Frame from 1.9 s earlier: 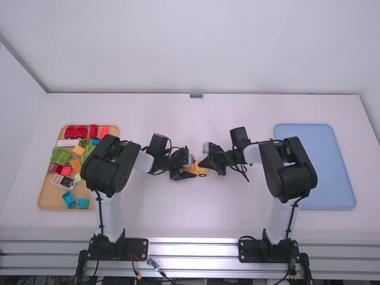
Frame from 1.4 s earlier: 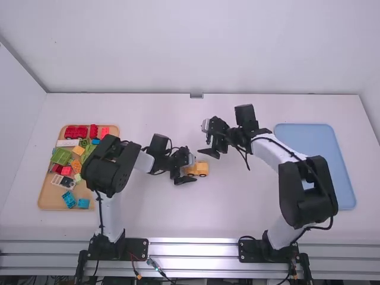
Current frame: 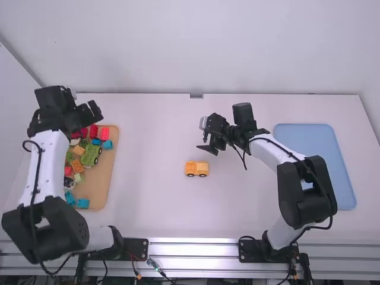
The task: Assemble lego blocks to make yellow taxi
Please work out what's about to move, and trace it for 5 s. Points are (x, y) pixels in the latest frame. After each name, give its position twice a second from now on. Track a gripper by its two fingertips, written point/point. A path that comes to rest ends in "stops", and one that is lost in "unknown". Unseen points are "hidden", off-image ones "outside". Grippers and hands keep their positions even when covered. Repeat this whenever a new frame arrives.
light yellow sloped block: (78, 151) (78, 151) (78, 151) (78, 151) (78, 151) (78, 151) (80, 151) (82, 150) (81, 147) (77, 142) (82, 129)
robot's left gripper: (76, 120)/(100, 110) (63, 140)/(83, 124) (65, 150)/(82, 136) (72, 152)/(81, 142) (74, 154)/(83, 145) (77, 157)/(85, 148) (75, 154)/(88, 147) (78, 153)/(89, 146) (81, 152)/(88, 148) (76, 145)/(82, 141) (81, 130)/(86, 126)
robot's right gripper: (197, 146)/(202, 123) (194, 146)/(199, 122) (194, 143)/(200, 120) (193, 142)/(200, 120) (193, 143)/(200, 120) (194, 144)/(200, 121) (194, 144)/(200, 121) (194, 144)/(200, 121) (194, 144)/(200, 121) (194, 144)/(200, 121) (190, 133)/(200, 112)

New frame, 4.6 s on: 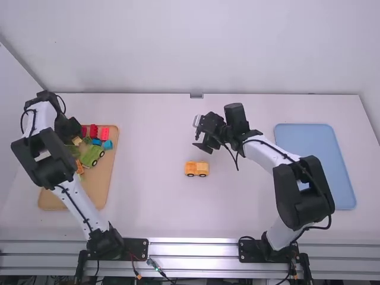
light yellow sloped block: (77, 141) (85, 127) (113, 119) (145, 118) (155, 119) (165, 119) (169, 116) (170, 115) (170, 115) (174, 112) (186, 122)
robot's left gripper: (75, 143)/(81, 139) (84, 128)/(89, 124) (105, 116)/(111, 114) (153, 122)/(157, 126) (162, 125)/(165, 131) (165, 118)/(167, 124) (171, 116)/(173, 123) (171, 114)/(173, 121) (171, 115)/(173, 122) (167, 112)/(175, 128) (136, 127)/(156, 130)
robot's right gripper: (194, 143)/(200, 121) (189, 131)/(200, 111) (186, 127)/(199, 107) (186, 125)/(191, 102) (178, 130)/(177, 111) (173, 128)/(170, 110) (172, 121)/(170, 110) (172, 120)/(170, 110) (171, 118)/(170, 112) (171, 114)/(171, 108) (182, 120)/(187, 116)

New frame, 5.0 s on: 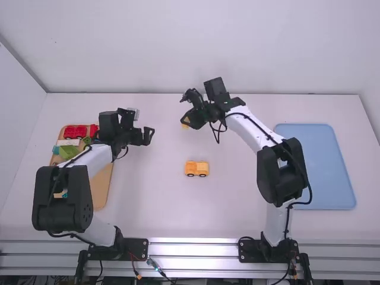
light yellow sloped block: (186, 122) (181, 138) (173, 156) (174, 165) stops
robot's left gripper: (136, 127)/(156, 130) (100, 114)/(126, 113) (85, 134)/(115, 131) (76, 141)/(108, 136) (75, 142)/(107, 136) (75, 142)/(107, 136) (75, 141)/(106, 136) (86, 138)/(116, 136) (122, 125)/(142, 137) (142, 130)/(154, 149) (157, 137)/(164, 159)
robot's right gripper: (182, 120)/(187, 116) (171, 135)/(174, 129) (170, 160)/(171, 153) (172, 168)/(172, 162) (169, 169)/(170, 162) (168, 168)/(169, 161) (169, 175)/(170, 154) (170, 145)/(175, 125) (169, 140)/(176, 121) (174, 134)/(184, 116) (194, 146)/(205, 125)

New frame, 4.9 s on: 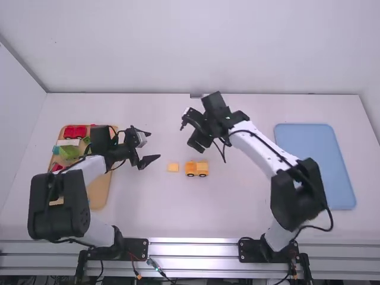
light yellow sloped block: (173, 167) (173, 167) (173, 167) (173, 167) (173, 167) (173, 164) (172, 161) (174, 158) (186, 162) (188, 165) (190, 167)
robot's left gripper: (150, 134)/(159, 154) (166, 143)/(170, 167) (177, 149)/(176, 172) (175, 155)/(176, 178) (176, 157)/(176, 178) (177, 161)/(176, 171) (177, 162)/(177, 168) (177, 153)/(177, 160) (192, 158)/(191, 165) (191, 160)/(192, 167) (195, 165)/(195, 171)
robot's right gripper: (189, 144)/(200, 123) (203, 160)/(212, 139) (202, 168)/(207, 147) (197, 173)/(202, 151) (199, 171)/(203, 150) (199, 172)/(204, 151) (200, 173)/(204, 152) (200, 174)/(204, 153) (198, 177)/(200, 158) (198, 176)/(200, 160) (199, 176)/(199, 163)

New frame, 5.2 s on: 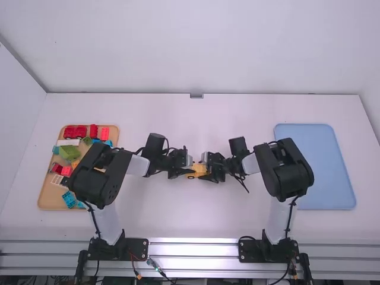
robot's left gripper: (195, 164)/(195, 171) (195, 164)/(195, 171) (195, 165)/(195, 172) (194, 149)/(197, 172) (193, 166)/(193, 166) (195, 169)/(195, 169) (193, 164)/(194, 167) (166, 116)/(178, 138) (116, 109)/(142, 115) (56, 139)/(84, 127) (55, 159)/(80, 148)
robot's right gripper: (199, 177)/(199, 164) (199, 177)/(199, 164) (198, 177)/(199, 164) (198, 177)/(199, 164) (198, 177)/(199, 164) (198, 177)/(199, 163) (198, 174)/(200, 160) (198, 175)/(200, 159) (201, 177)/(206, 158) (204, 162)/(212, 140) (203, 158)/(211, 136)

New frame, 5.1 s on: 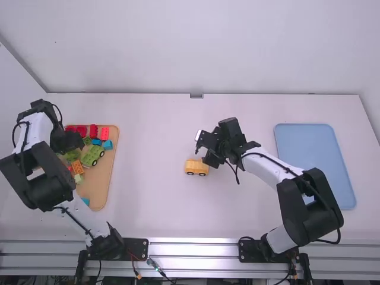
orange-yellow studded brick: (77, 167) (77, 167) (78, 168) (77, 168) (76, 167) (76, 167) (74, 166) (88, 147) (125, 123) (156, 127) (180, 131)
robot's left gripper: (58, 159)/(81, 150) (68, 170)/(86, 162) (74, 173)/(86, 167) (75, 171)/(85, 166) (75, 174)/(85, 170) (76, 172)/(83, 168) (77, 169)/(83, 166) (75, 150)/(82, 147) (143, 121)/(148, 126) (177, 125)/(178, 132) (186, 132)/(186, 139)
robot's right gripper: (203, 157)/(211, 135) (203, 156)/(211, 134) (203, 156)/(211, 134) (203, 156)/(211, 134) (203, 156)/(211, 133) (203, 156)/(211, 134) (203, 156)/(211, 134) (195, 147)/(206, 126) (187, 136)/(196, 114) (187, 141)/(187, 118) (183, 139)/(183, 121)

